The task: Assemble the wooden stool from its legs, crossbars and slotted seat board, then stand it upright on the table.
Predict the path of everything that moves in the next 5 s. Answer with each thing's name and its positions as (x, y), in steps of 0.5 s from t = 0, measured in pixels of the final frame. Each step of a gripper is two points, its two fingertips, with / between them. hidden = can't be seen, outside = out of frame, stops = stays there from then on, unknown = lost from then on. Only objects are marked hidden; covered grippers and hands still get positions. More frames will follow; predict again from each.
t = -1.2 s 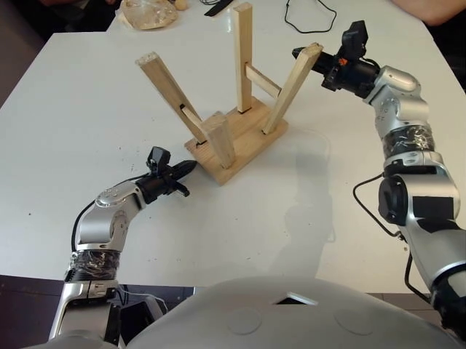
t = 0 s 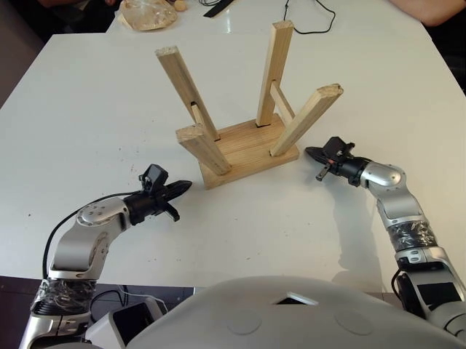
wooden stool: (249, 120) (249, 120) (251, 121) (259, 123) (262, 119) (262, 120) (263, 125) (263, 125) (262, 125) (261, 118) (261, 107)
left gripper: (191, 182)/(191, 184) (199, 182)/(200, 185) (204, 180)/(205, 183) (198, 172)/(199, 176) (196, 158)/(196, 162) (196, 148)/(197, 151) (190, 149)/(195, 156) (192, 153)/(202, 170) (208, 153)/(218, 172) (213, 148)/(221, 165) (212, 143)/(218, 156)
right gripper: (307, 148)/(305, 150) (299, 148)/(299, 151) (301, 151)/(301, 154) (316, 171)/(315, 174) (324, 159)/(324, 163) (329, 146)/(328, 149) (330, 148)/(328, 155) (322, 154)/(317, 170) (308, 151)/(302, 170) (307, 145)/(301, 160) (313, 137)/(308, 150)

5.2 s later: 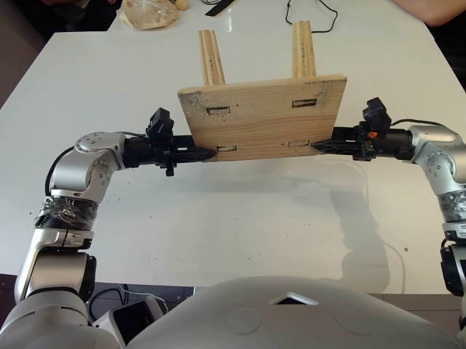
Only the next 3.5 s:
wooden stool: (261, 103) (261, 49) (259, 54) (257, 59) (255, 61) (252, 62) stops
left gripper: (211, 141)/(217, 153) (203, 71)/(204, 55) (201, 65)/(201, 46) (199, 59)/(198, 38) (189, 60)/(181, 43) (175, 65)/(155, 58) (160, 70)/(129, 73) (159, 75)/(126, 80)
right gripper: (316, 135)/(311, 145) (325, 80)/(325, 66) (327, 67)/(328, 50) (330, 55)/(332, 33) (333, 48)/(341, 32) (335, 46)/(354, 40) (338, 43)/(367, 48) (335, 52)/(366, 59)

